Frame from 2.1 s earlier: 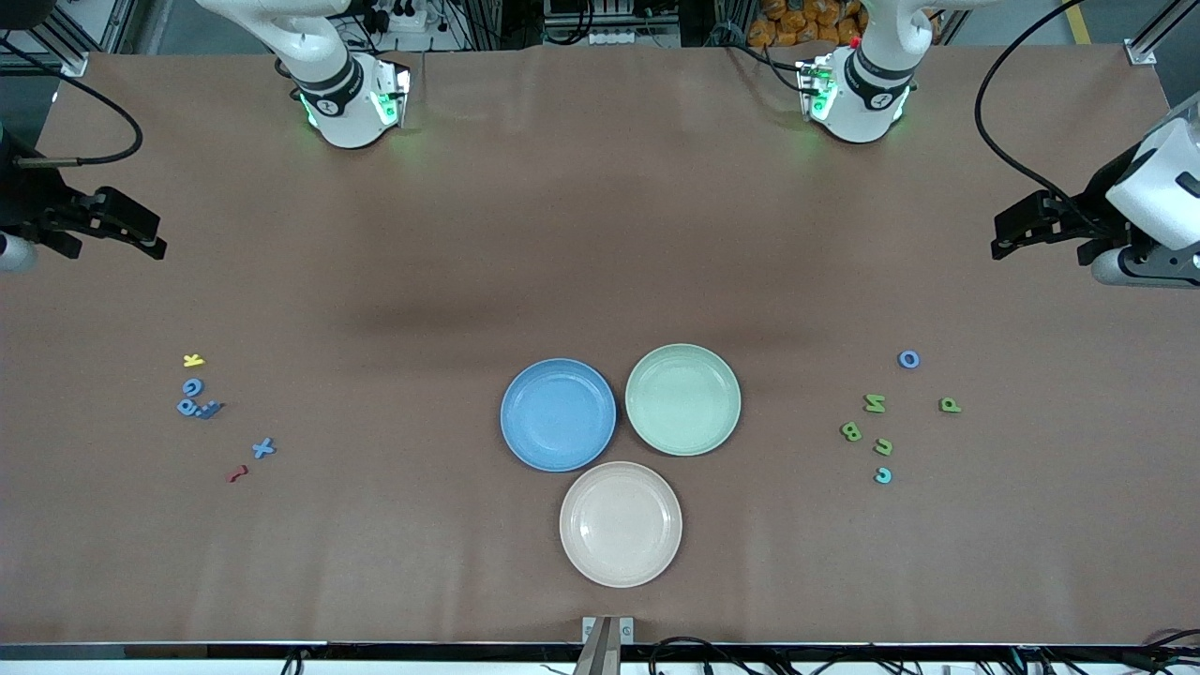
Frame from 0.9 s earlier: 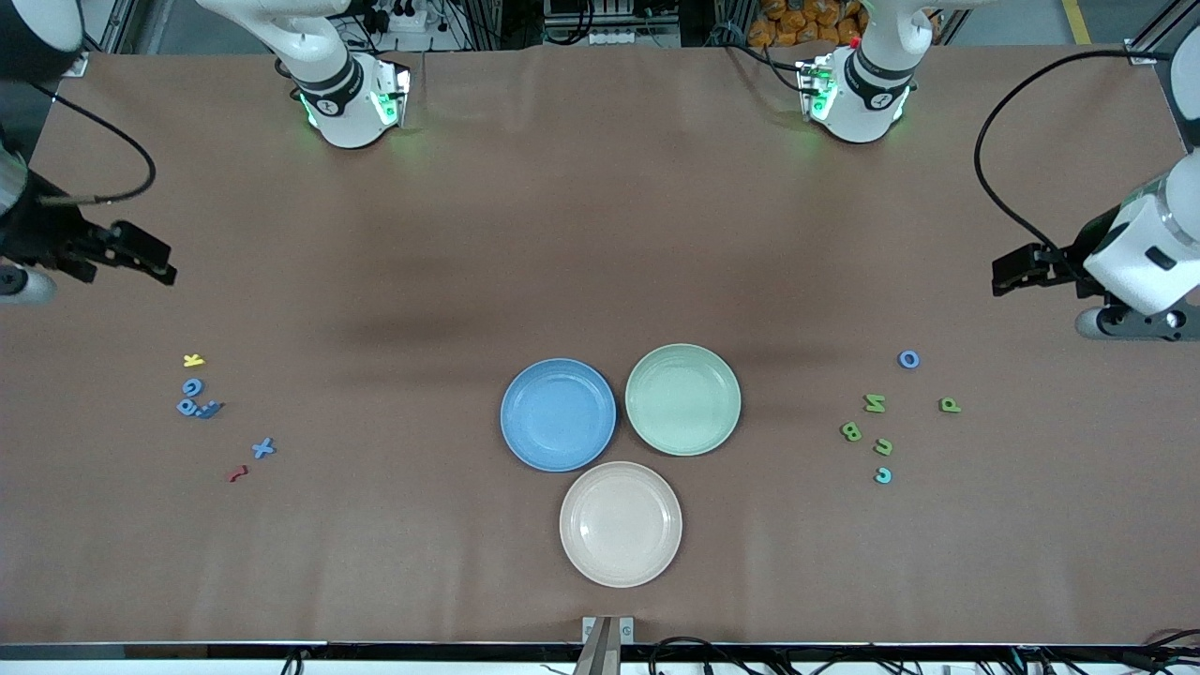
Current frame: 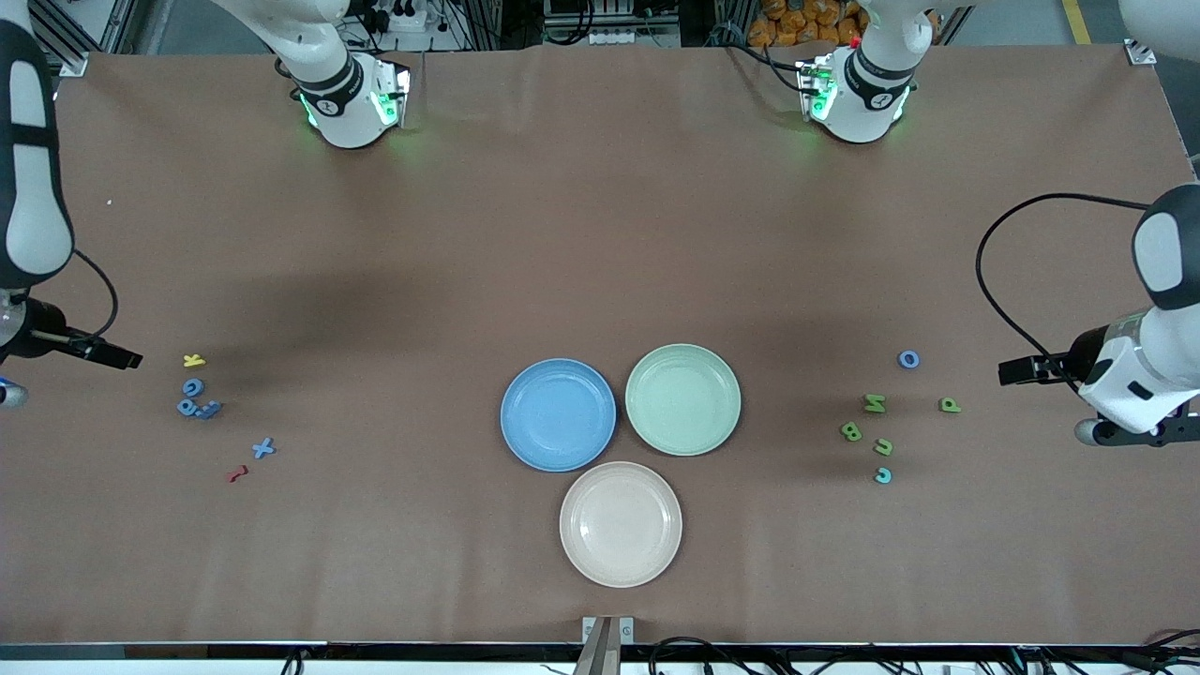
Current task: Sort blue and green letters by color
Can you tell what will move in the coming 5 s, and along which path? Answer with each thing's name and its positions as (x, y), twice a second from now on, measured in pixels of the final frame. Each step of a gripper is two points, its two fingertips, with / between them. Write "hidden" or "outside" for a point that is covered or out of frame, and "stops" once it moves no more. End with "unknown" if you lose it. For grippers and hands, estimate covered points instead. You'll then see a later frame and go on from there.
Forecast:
blue letter E: (210, 409) (210, 409) (210, 409) (210, 409) (210, 409) (210, 409) (210, 409) (217, 410) (255, 418) (337, 423) (405, 426)
green letter P: (949, 405) (949, 405) (949, 405) (949, 405) (949, 405) (949, 405) (949, 405) (949, 405) (948, 405) (931, 409) (852, 410)
robot's left gripper: (1004, 380)/(1069, 375) (990, 406)/(1052, 405) (957, 418)/(1014, 418) (937, 413)/(990, 414) (942, 403)/(993, 405) (934, 405)/(982, 408) (926, 407)/(971, 410) (938, 411)/(956, 412) (939, 413)/(958, 415) (927, 423)/(947, 424) (844, 421)/(864, 420)
robot's right gripper: (86, 341)/(135, 361) (94, 359)/(137, 383) (136, 376)/(171, 403) (179, 389)/(212, 418) (184, 394)/(216, 423) (194, 395)/(223, 421) (209, 407)/(214, 411) (215, 411)/(218, 413) (255, 417)/(258, 420) (338, 419)/(341, 422) (405, 422)/(409, 425)

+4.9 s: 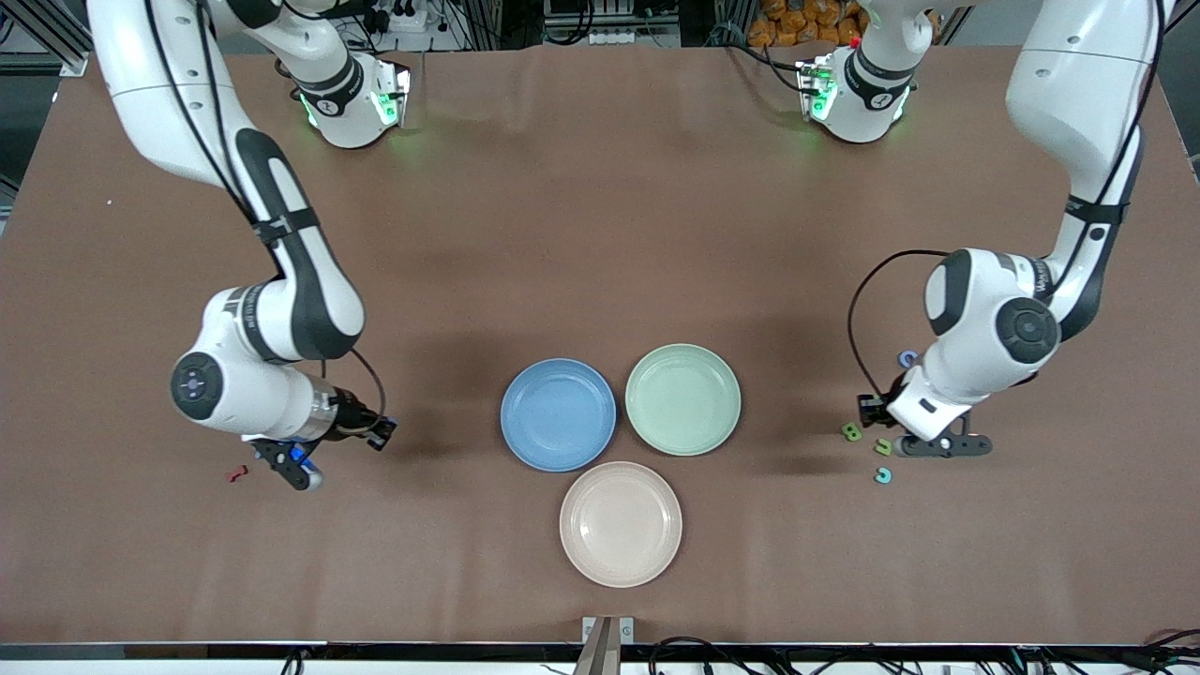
blue letter E: (382, 429) (474, 416) (531, 411) (529, 442) stops
green letter P: (872, 412) (790, 404) (727, 394) (688, 393) (685, 408) stops
robot's left gripper: (866, 423)/(885, 423) (788, 414)/(807, 411) (730, 402)/(749, 398) (695, 397)/(714, 391) (680, 400)/(728, 386) (710, 413)/(761, 402) (769, 415)/(821, 413) (821, 399)/(873, 404) (843, 389)/(893, 399) (855, 391)/(905, 402) (856, 396)/(905, 405)
robot's right gripper: (387, 423)/(390, 426) (476, 414)/(480, 416) (532, 407)/(538, 411) (524, 394)/(557, 419) (425, 430)/(461, 459) (316, 441)/(363, 452) (214, 451)/(268, 444) (214, 455)/(266, 441) (238, 459)/(289, 444) stops

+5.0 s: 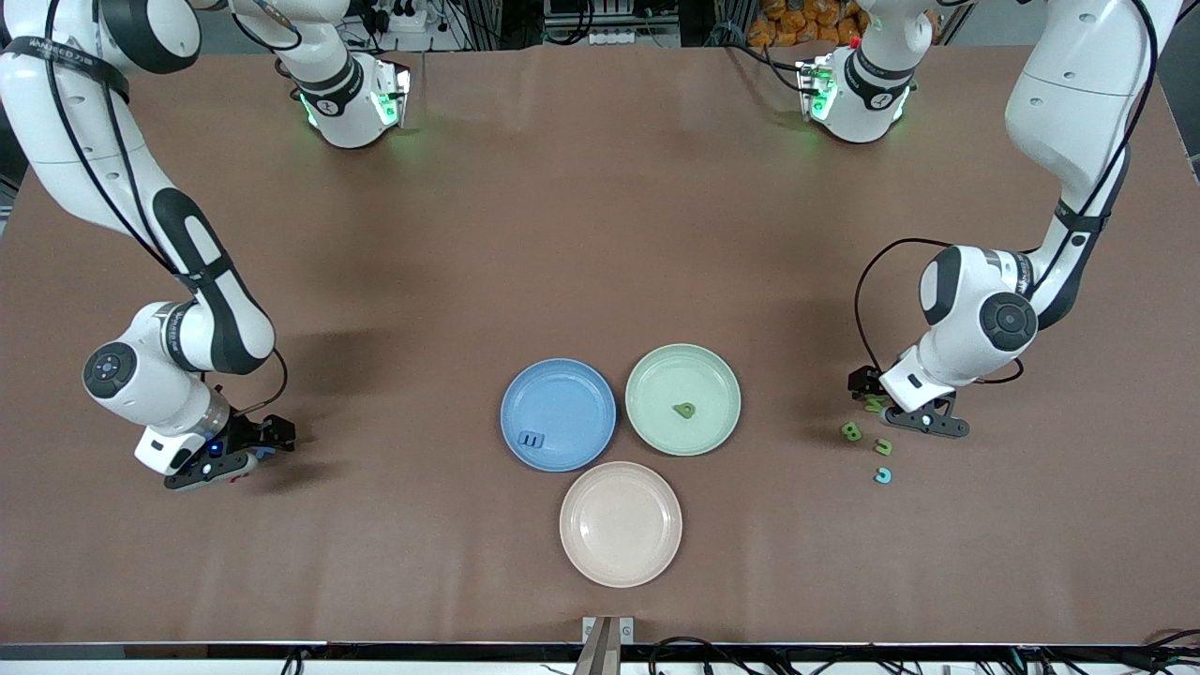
blue letter X: (263, 448) (263, 448) (263, 448) (263, 448) (263, 448) (263, 448) (263, 448) (263, 448) (263, 448) (283, 452) (310, 455)
green letter N: (874, 403) (874, 403) (874, 403) (874, 403) (874, 404) (871, 409) (842, 409) (769, 399) (710, 384) hidden hidden
robot's left gripper: (856, 396)/(905, 405) (854, 398)/(902, 408) (855, 401)/(896, 409) (865, 406)/(883, 409) (865, 406)/(883, 409) (875, 412)/(893, 416) (838, 414)/(858, 416) (769, 404)/(788, 403) (714, 389)/(733, 386) (692, 383)/(710, 379) (679, 390)/(727, 377)
robot's right gripper: (240, 462)/(289, 446) (244, 470)/(293, 453) (234, 461)/(282, 443) (248, 456)/(295, 440) (246, 456)/(293, 440) (240, 453)/(287, 438) (242, 454)/(291, 438) (242, 454)/(289, 439) (255, 451)/(273, 445) (254, 452)/(272, 446) (299, 458)/(317, 455)

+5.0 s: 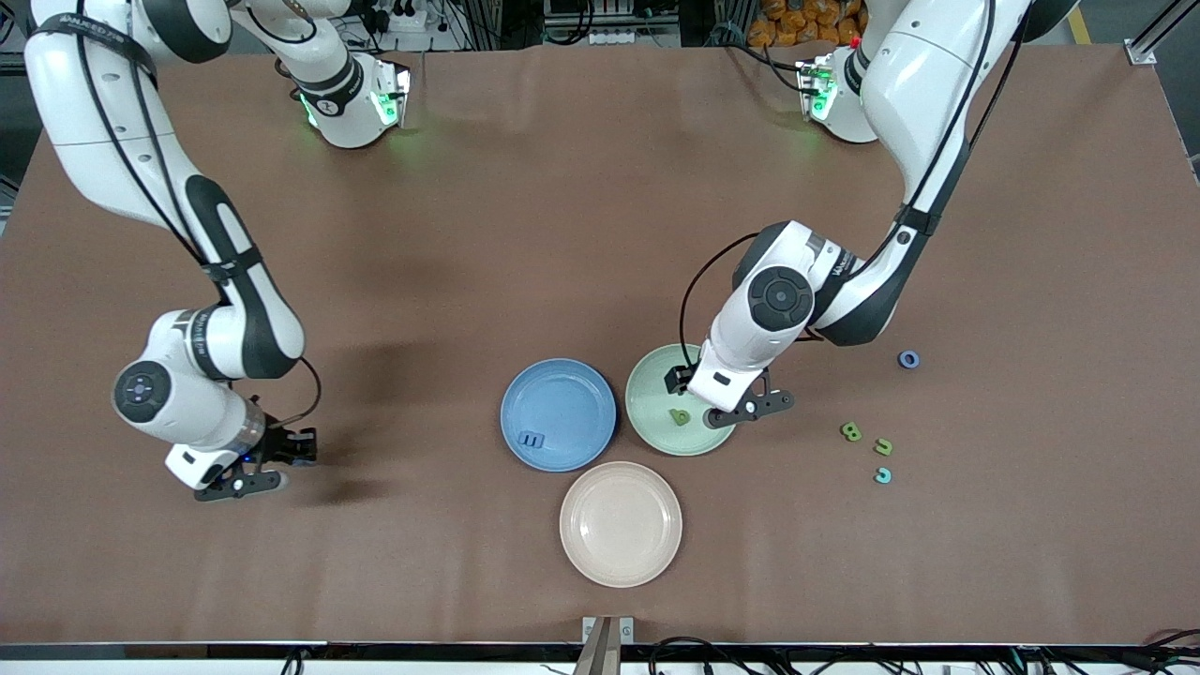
blue letter X: (304, 456) (393, 445) (484, 422) (524, 407) stops
robot's left gripper: (680, 390)/(726, 377) (723, 417)/(770, 397) (805, 439)/(845, 410) (827, 441)/(865, 410) (840, 449)/(875, 417) (840, 455)/(873, 423) (836, 456)/(869, 424) (829, 453)/(860, 422) (839, 445)/(850, 435) stops
robot's right gripper: (294, 458)/(313, 455) (374, 452)/(392, 452) (462, 429)/(481, 432) (525, 397)/(544, 402) (496, 400)/(544, 414) (396, 433)/(447, 440) (300, 439)/(352, 434) (204, 429)/(254, 415) (158, 405)/(209, 391) (152, 386)/(201, 374) (160, 387)/(208, 377)

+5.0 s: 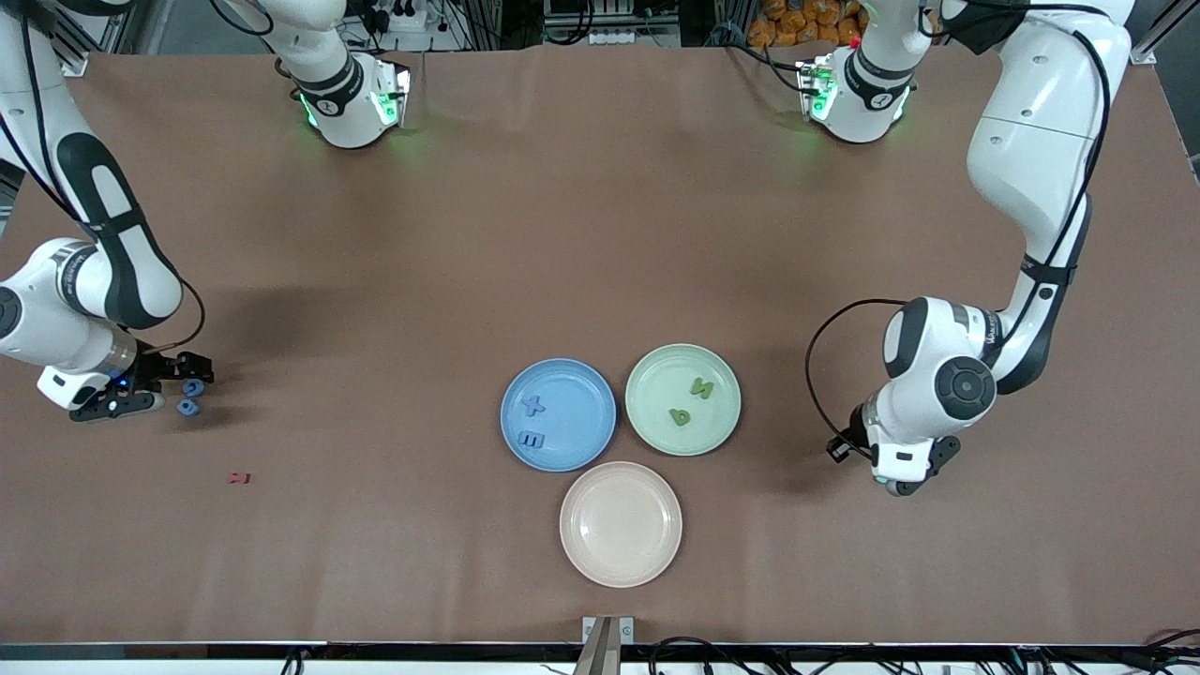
blue lowercase letter g: (193, 386) (193, 386) (195, 388) (210, 400) (225, 411) (259, 424) (369, 429) (471, 417) (524, 417) (532, 421) (532, 422)
green letter B: (846, 437) (786, 431) (715, 409) (707, 408) (700, 407) stops
robot's left gripper: (834, 446)/(844, 437) (781, 435)/(793, 426) (712, 408)/(725, 400) (689, 398)/(709, 387) (691, 408)/(738, 389) (761, 429)/(814, 423) (849, 432)/(901, 448) (884, 425)/(933, 449) (868, 432)/(915, 456) stops
robot's right gripper: (159, 387)/(208, 377) (165, 386)/(211, 377) (183, 384)/(203, 380) (182, 387)/(200, 383) (184, 401)/(202, 397) (249, 421)/(267, 421) (350, 427)/(367, 431) (473, 409)/(490, 415) (515, 402)/(543, 414) (472, 415)/(516, 435) (373, 436)/(420, 452)

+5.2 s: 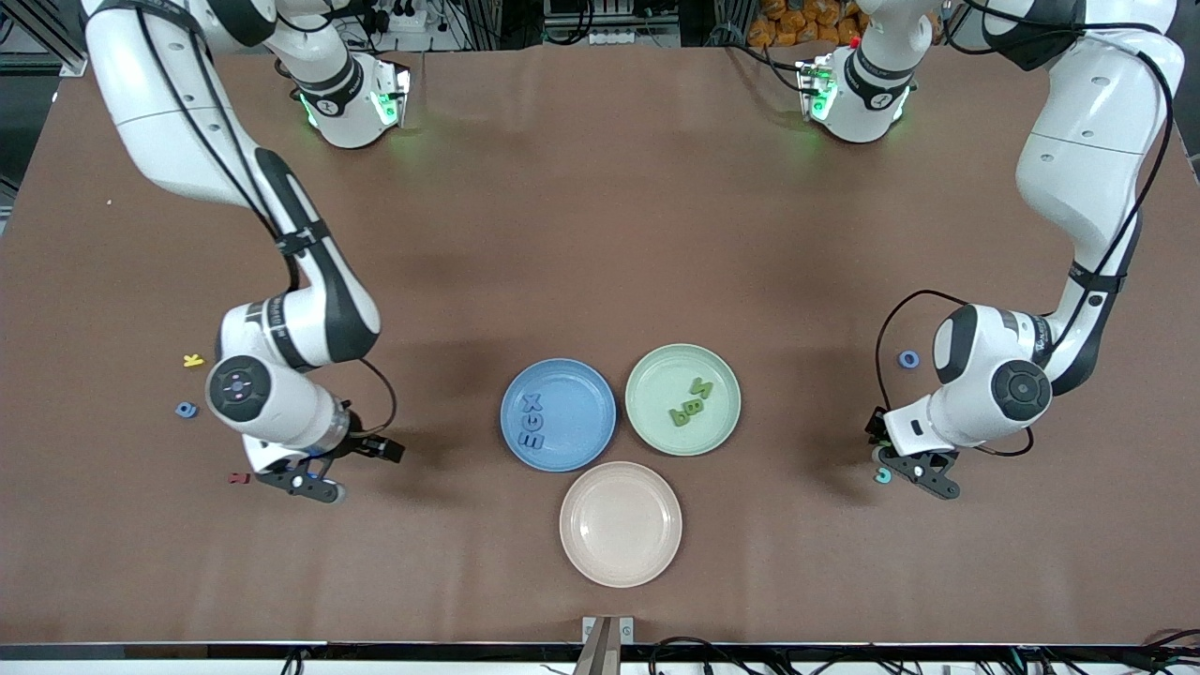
green letter u: (883, 446) (883, 446) (880, 443) (829, 434) (754, 412) hidden hidden (716, 403) stops
robot's left gripper: (873, 440)/(902, 457) (880, 446)/(893, 453) (883, 444)/(898, 450) (829, 439)/(844, 442) (754, 418)/(769, 418) (701, 394)/(716, 392) (687, 394)/(724, 389) (733, 420)/(785, 415) (836, 444)/(889, 445) (910, 451)/(962, 446) (960, 453)/(1013, 443)
robot's right gripper: (346, 440)/(394, 455) (262, 436)/(312, 443) (179, 417)/(228, 419) (160, 416)/(209, 398) (134, 412)/(176, 378) (146, 428)/(182, 386) (178, 438)/(210, 396) (181, 443)/(213, 402) (175, 444)/(207, 402) stops

